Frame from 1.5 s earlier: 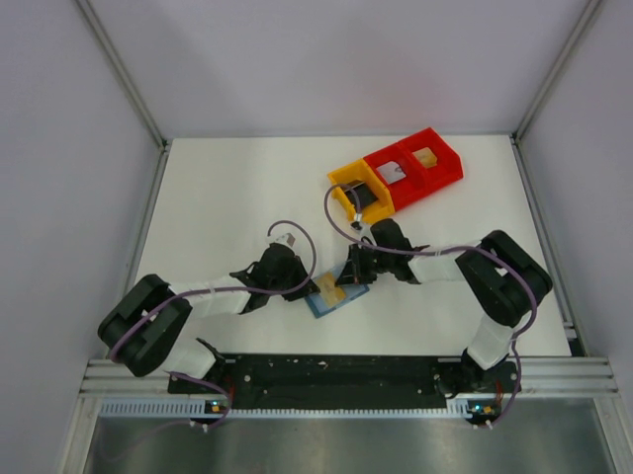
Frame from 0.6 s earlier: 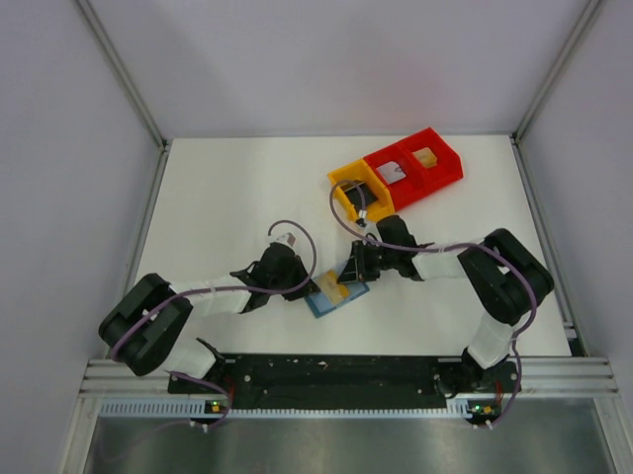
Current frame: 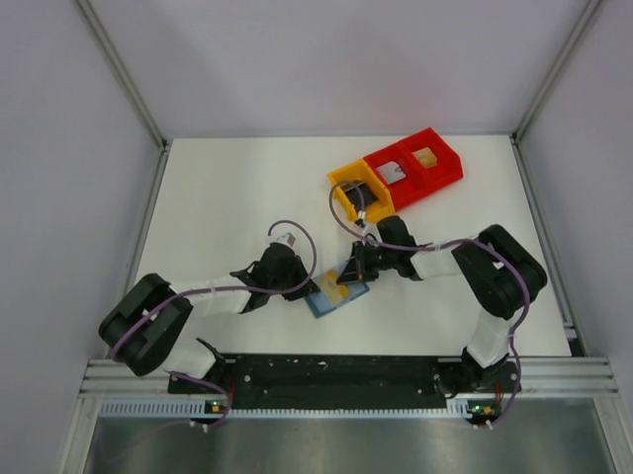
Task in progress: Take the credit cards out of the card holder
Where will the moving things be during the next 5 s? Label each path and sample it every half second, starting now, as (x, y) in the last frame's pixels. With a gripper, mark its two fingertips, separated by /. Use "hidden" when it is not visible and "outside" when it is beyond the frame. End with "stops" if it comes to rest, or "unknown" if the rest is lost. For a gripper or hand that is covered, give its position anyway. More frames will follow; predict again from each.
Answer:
gold credit card: (333, 287) (346, 271) (358, 254) (354, 248) (344, 244) (342, 244) (342, 246) (354, 240) (372, 220) (405, 184) (421, 163)
robot's left gripper: (318, 291)/(319, 290) (318, 291)/(319, 290) (300, 273)/(321, 268) (318, 257)/(331, 257) (333, 258)/(339, 259) (335, 259)/(335, 259) (333, 261)/(333, 261) (337, 268)/(337, 268) (315, 247)/(329, 255) (228, 223)/(264, 227) (218, 230)/(256, 233)
robot's right gripper: (339, 282)/(339, 282) (359, 269)/(359, 269) (367, 249)/(367, 249) (360, 242)/(360, 242) (351, 241)/(351, 241) (349, 244)/(350, 245) (352, 253)/(355, 248) (351, 252)/(351, 249) (363, 234)/(363, 234) (428, 173)/(428, 173) (443, 141)/(443, 141)

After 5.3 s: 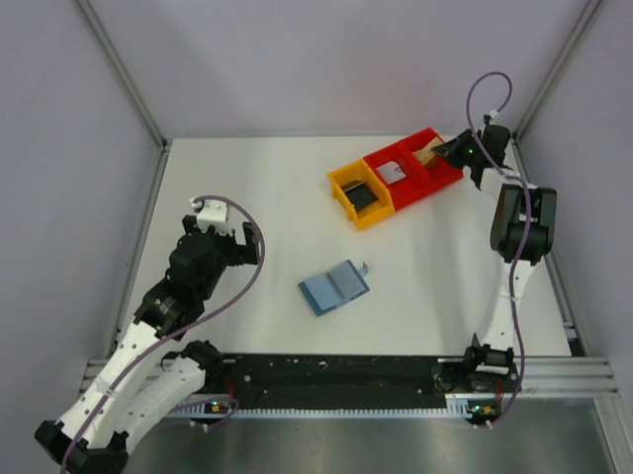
robot's left gripper: (220, 230)/(257, 234) (220, 231)/(257, 234) (220, 231)/(257, 235) (240, 233)/(273, 239) (304, 264)/(328, 269) (316, 286)/(339, 286) (319, 296)/(327, 295) (320, 297)/(323, 297) stops
robot's right gripper: (432, 149)/(432, 149) (423, 150)/(425, 152) (432, 146)/(440, 154) (417, 160)/(431, 165) (359, 240)/(373, 237) (346, 276)/(360, 273) (345, 279)/(359, 277) (345, 282)/(357, 281) (343, 285)/(353, 284) (344, 285)/(349, 284) (337, 284)/(342, 283)

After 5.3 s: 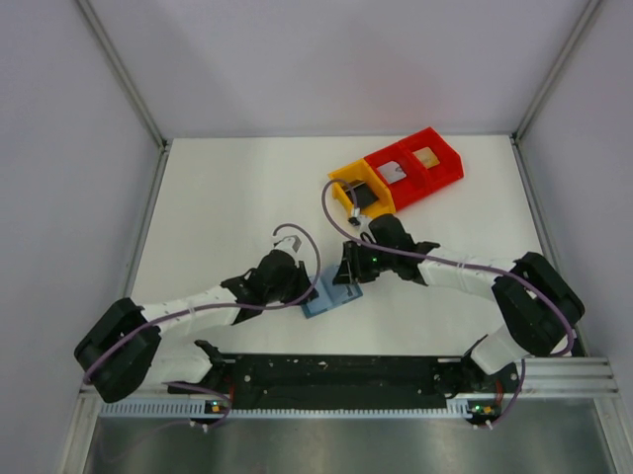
robot's left gripper: (315, 294)/(318, 294) (313, 301)/(315, 301) (313, 301)/(316, 301) (314, 301)/(316, 301) (314, 301)/(316, 301) (314, 301)/(316, 301) (315, 301)/(317, 301) (315, 301)/(317, 301) (299, 291)/(302, 290) (302, 293)/(305, 292) (307, 302)/(310, 302)
robot's right gripper: (333, 283)/(341, 281) (338, 279)/(350, 276) (339, 285)/(351, 283) (337, 284)/(348, 282) (338, 284)/(350, 281) (337, 285)/(349, 282) (336, 285)/(346, 282) (329, 285)/(338, 283) (302, 290)/(310, 287) (328, 272)/(340, 269) (336, 279)/(348, 276)

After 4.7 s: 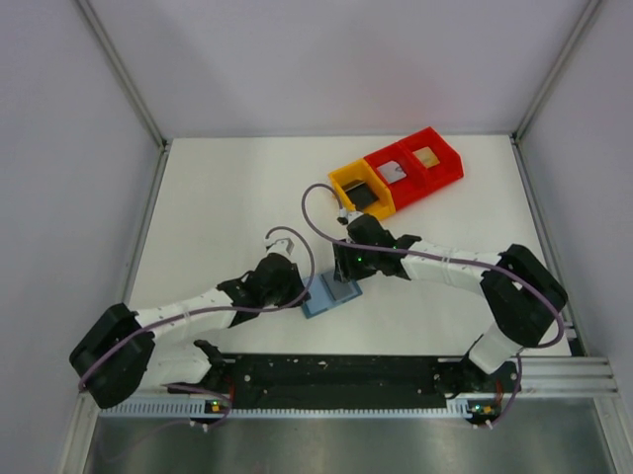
robot's left gripper: (307, 297)/(310, 296) (307, 302)/(310, 302) (307, 302)/(310, 302) (307, 302)/(310, 302) (307, 302)/(310, 302) (307, 294)/(310, 294) (305, 297)/(307, 296) (305, 297)/(307, 297) (300, 289)/(302, 289) (306, 286)/(317, 283) (314, 288)/(322, 285)
robot's right gripper: (335, 278)/(348, 274) (336, 282)/(348, 279) (337, 284)/(345, 282) (333, 285)/(342, 282) (329, 286)/(341, 282) (326, 286)/(339, 281) (323, 289)/(337, 283) (319, 287)/(334, 281) (320, 287)/(334, 281) (328, 279)/(335, 276) (337, 281)/(340, 280)

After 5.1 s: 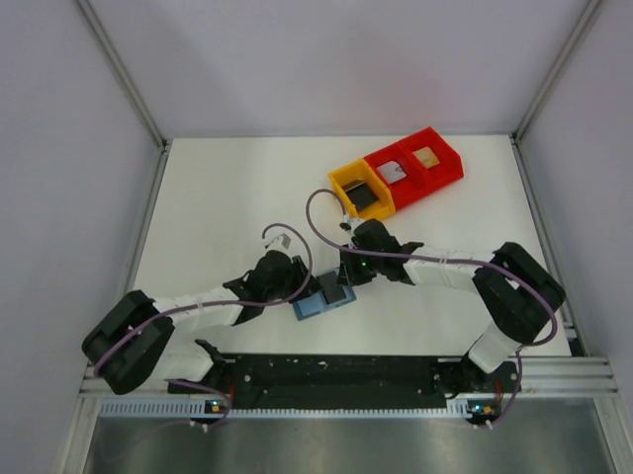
black credit card: (331, 287) (332, 287) (331, 288) (330, 288) (325, 289) (319, 289) (312, 290) (313, 289) (317, 287) (324, 277) (331, 271)
robot's left gripper: (315, 289)/(323, 286) (319, 291)/(326, 288) (325, 290)/(327, 289) (324, 291)/(324, 291) (318, 293)/(318, 293) (306, 296)/(306, 296) (302, 291)/(302, 291) (306, 290)/(306, 290) (309, 288)/(309, 288) (291, 273)/(303, 271) (292, 267)/(305, 256)
robot's right gripper: (338, 282)/(341, 281) (335, 284)/(337, 283) (333, 285)/(335, 284) (334, 283)/(336, 283) (336, 280)/(338, 280) (336, 280)/(338, 280) (335, 278)/(343, 275) (321, 283)/(329, 277) (321, 281)/(321, 281) (332, 270)/(332, 270) (338, 276)/(338, 276)

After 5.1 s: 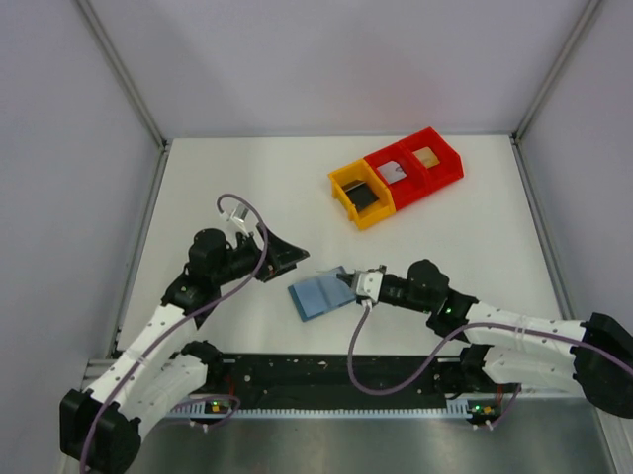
black credit card: (331, 272) (324, 261) (320, 265) (314, 261) (308, 258) (313, 260) (320, 268) (324, 278) (325, 288) (326, 282) (327, 262)
robot's left gripper: (296, 264)/(307, 253) (311, 268)/(317, 255) (317, 259)/(318, 256) (305, 254)/(305, 254) (300, 254)/(300, 254) (306, 250)/(306, 250) (300, 248)/(311, 250) (310, 264)/(318, 276) (324, 279)/(325, 284) (321, 269)/(321, 269) (317, 252)/(317, 252)
robot's right gripper: (337, 275)/(337, 275) (329, 267)/(329, 267) (325, 272)/(325, 272) (330, 270)/(345, 245) (318, 264)/(329, 256) (310, 270)/(311, 269) (326, 275)/(326, 275) (334, 298)/(334, 298) (335, 304)/(335, 304) (334, 290)/(337, 283) (332, 273)/(336, 267)

